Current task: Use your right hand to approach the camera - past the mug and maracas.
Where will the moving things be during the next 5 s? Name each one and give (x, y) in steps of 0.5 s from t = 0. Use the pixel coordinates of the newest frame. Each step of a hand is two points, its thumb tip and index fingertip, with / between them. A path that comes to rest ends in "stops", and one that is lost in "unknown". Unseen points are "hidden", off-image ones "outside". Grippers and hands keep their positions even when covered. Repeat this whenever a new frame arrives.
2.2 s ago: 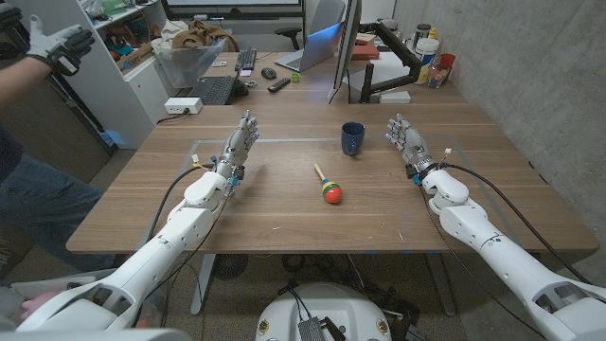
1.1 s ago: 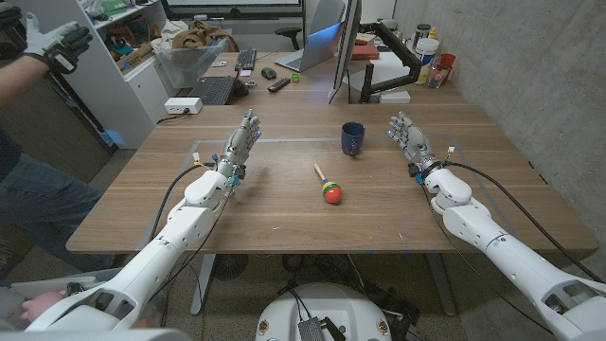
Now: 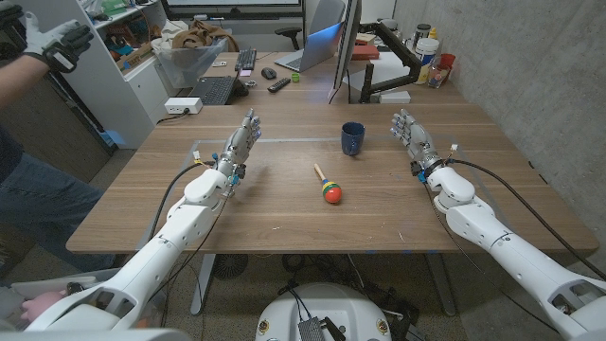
right robot hand: (402, 112)/(395, 116) (407, 111)/(401, 114) (412, 111)/(407, 113) (414, 112)/(410, 112) (417, 111)/(414, 110) (420, 109)/(416, 107) (422, 108)/(419, 105) (424, 107)/(421, 104) (425, 107)/(423, 103) stops
gloved human hand: (29, 12)/(78, 22) (27, 12)/(76, 21) (25, 11)/(75, 19) (23, 11)/(73, 18) (20, 10)/(69, 15) (14, 8)/(63, 11) (10, 8)/(59, 9) (7, 8)/(56, 7) (5, 9)/(53, 6) (3, 10)/(50, 5) (1, 12)/(46, 6)

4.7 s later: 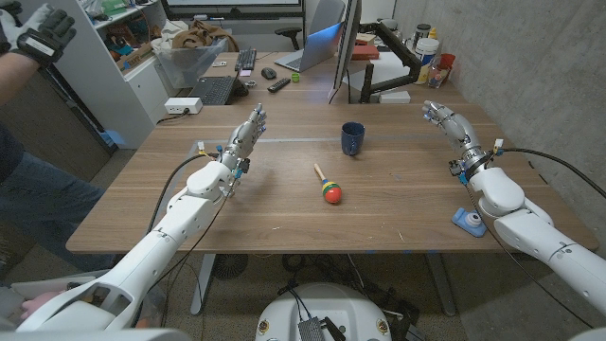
right robot hand: (427, 106)/(425, 102) (429, 106)/(428, 102) (431, 108)/(430, 104) (433, 111)/(432, 106) (435, 113)/(434, 107) (438, 115)/(437, 110) (440, 117)/(440, 111) (440, 121)/(440, 115) (443, 126)/(441, 119) (446, 129)/(443, 123) (448, 132)/(446, 125)
gloved human hand: (2, 10)/(48, 5) (1, 14)/(44, 6) (1, 19)/(41, 8) (1, 23)/(37, 10) (1, 27)/(34, 12) (2, 30)/(32, 13) (2, 33)/(30, 16) (3, 36)/(31, 20) (4, 38)/(32, 23) (8, 37)/(36, 27) (12, 34)/(43, 31)

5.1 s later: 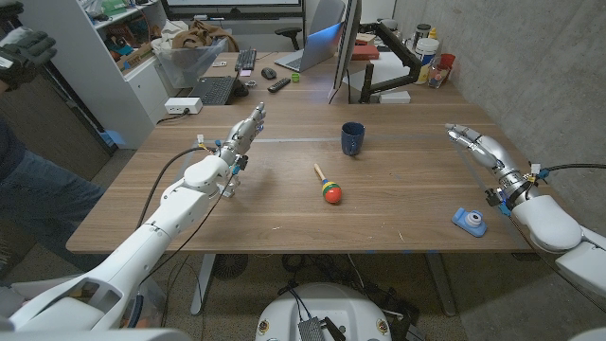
right robot hand: (449, 133)/(446, 125) (448, 136)/(446, 128) (449, 139)/(447, 130) (450, 143)/(448, 133) (450, 147)/(449, 136) (451, 151)/(451, 139) (453, 155)/(454, 142) (452, 157)/(454, 144) (450, 161)/(453, 148) (449, 167)/(453, 153) (449, 171)/(454, 157)
gloved human hand: (13, 33)/(44, 32) (16, 32)/(42, 34) (16, 32)/(40, 36) (15, 35)/(38, 38) (14, 38)/(37, 42) (13, 41)/(35, 45) (11, 44)/(33, 47) (10, 48)/(32, 48) (11, 52)/(33, 54) (15, 58)/(37, 59) (19, 63)/(41, 64)

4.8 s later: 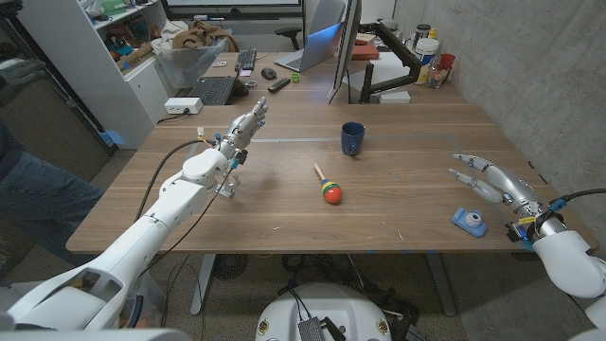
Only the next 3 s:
right robot hand: (449, 170)/(454, 155) (449, 174)/(454, 160) (449, 179)/(454, 164) (449, 184)/(454, 169) (447, 186)/(452, 171) (444, 190)/(449, 176) (442, 195)/(447, 180)
gloved human hand: (18, 61)/(40, 62) (20, 67)/(44, 68) (23, 72)/(47, 74) (27, 77)/(51, 78) (31, 81)/(54, 82) (34, 87)/(57, 88) (35, 90)/(58, 91)

